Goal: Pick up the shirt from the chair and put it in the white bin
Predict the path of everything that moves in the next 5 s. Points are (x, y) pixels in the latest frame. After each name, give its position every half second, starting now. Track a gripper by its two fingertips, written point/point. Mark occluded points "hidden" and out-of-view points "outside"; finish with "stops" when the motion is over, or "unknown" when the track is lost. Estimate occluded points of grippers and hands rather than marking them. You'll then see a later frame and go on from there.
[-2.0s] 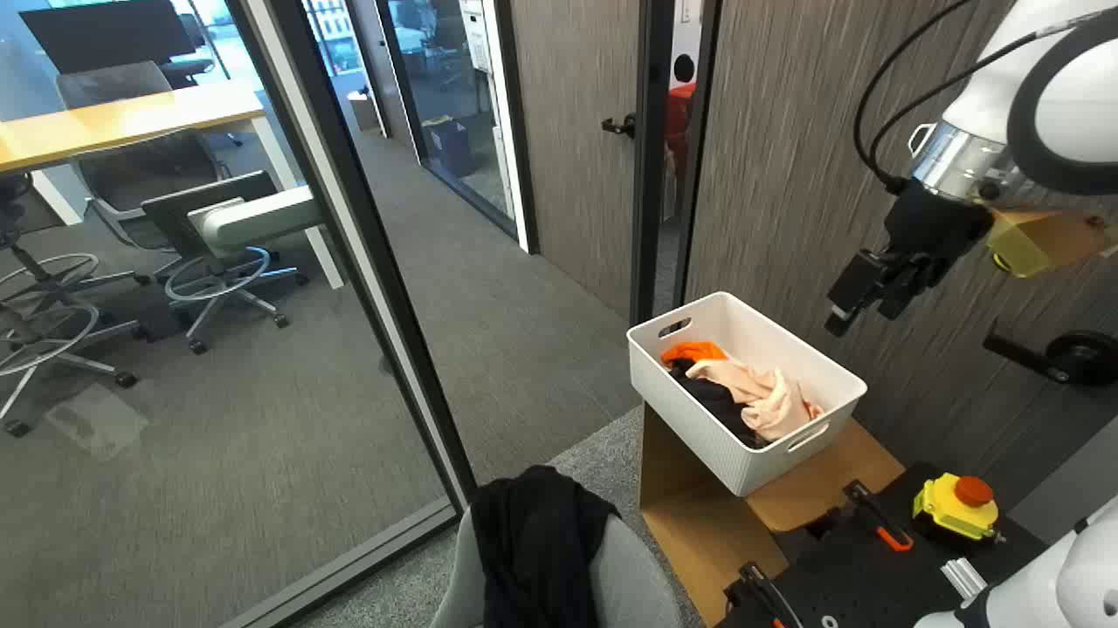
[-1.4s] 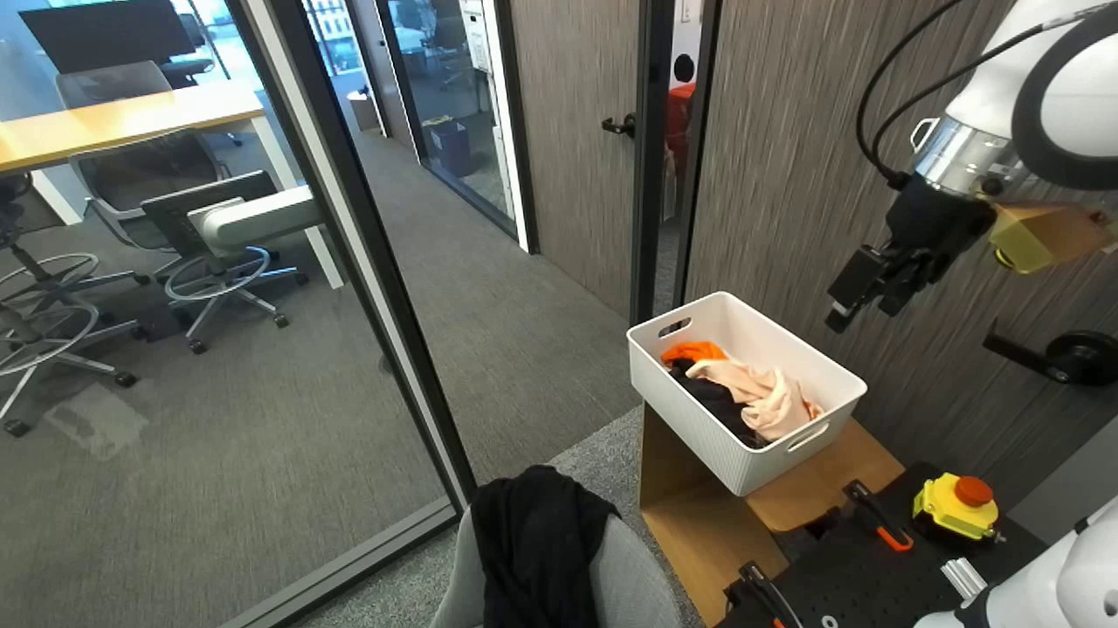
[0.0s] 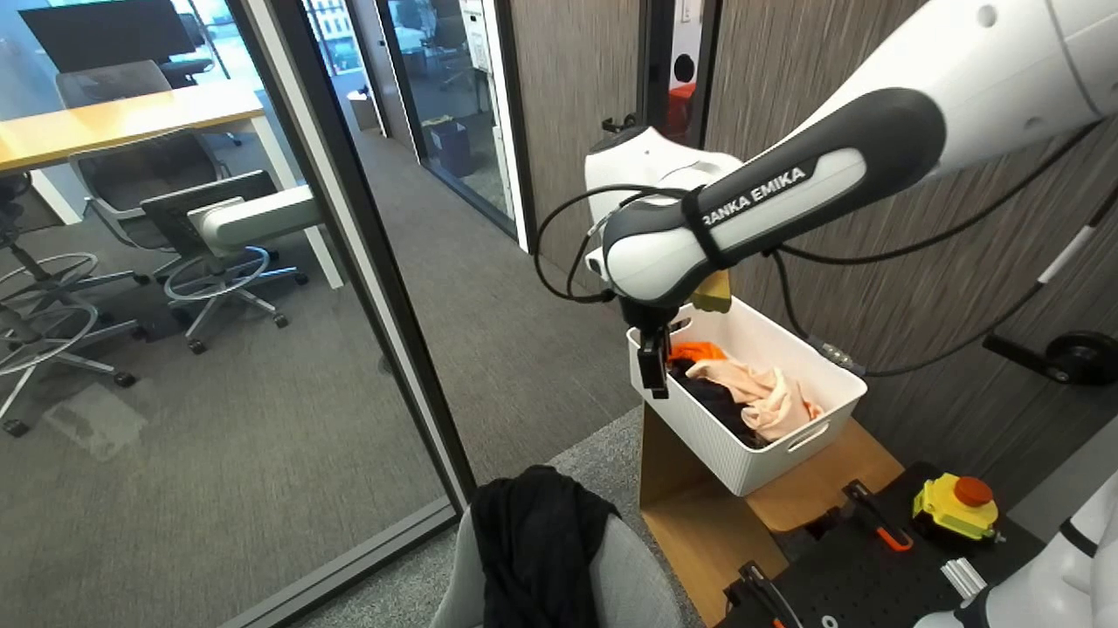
black shirt: (540, 548) (540, 548) (540, 548) (540, 548) (540, 548) (540, 548) (540, 548) (540, 548) (540, 548) (556, 548) (564, 548)
grey upholstered chair: (556, 565) (556, 565) (556, 565) (556, 565) (556, 565) (556, 565) (556, 565) (556, 565) (556, 565) (574, 565) (582, 563)
gripper: (666, 352)/(663, 393) (593, 406)/(605, 451) (549, 479)/(581, 522) (526, 554)/(575, 587) (515, 601)/(571, 617) outside outside (497, 604)/(549, 613) (529, 542)/(573, 555) (542, 523)/(585, 537) (551, 512)/(593, 525)

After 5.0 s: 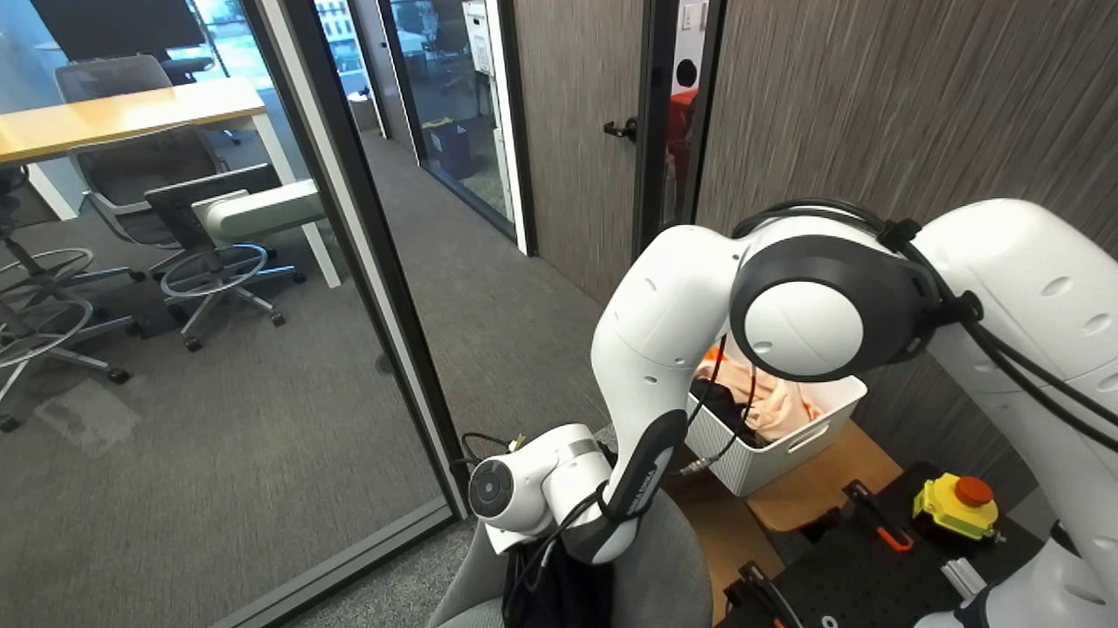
black shirt: (564, 548) (555, 548) (543, 549) (543, 549) (542, 549) (542, 549) (543, 548) (545, 546) (547, 544) (567, 444) (661, 334)
grey upholstered chair: (582, 563) (571, 564) (559, 565) stops
gripper: (551, 512)/(593, 525) (543, 525)/(586, 537) (528, 546)/(572, 559) (529, 547)/(569, 558) (538, 550)/(554, 555) (541, 551)/(552, 554) (546, 544)/(556, 547) (551, 527)/(561, 529) (554, 469)/(565, 472) (591, 359)/(599, 365) (672, 260)/(678, 267)

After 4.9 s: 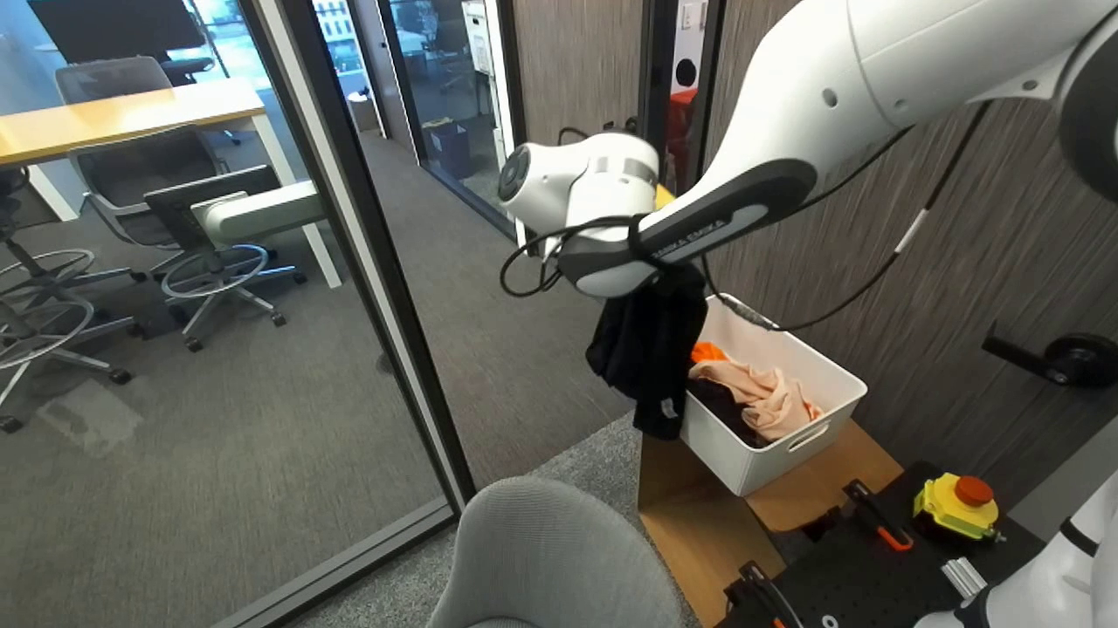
black shirt: (648, 342) (741, 280) (738, 311) (730, 332) (730, 341) stops
gripper: (659, 271)/(665, 278) (773, 208)/(776, 217) (763, 271)/(761, 279) (730, 299)/(725, 307) (718, 317)/(712, 323) (707, 340)/(700, 345) (703, 346)/(696, 350) (708, 334)/(685, 347) (733, 297)/(697, 317) (764, 283)/(724, 307) (818, 269)/(775, 298)

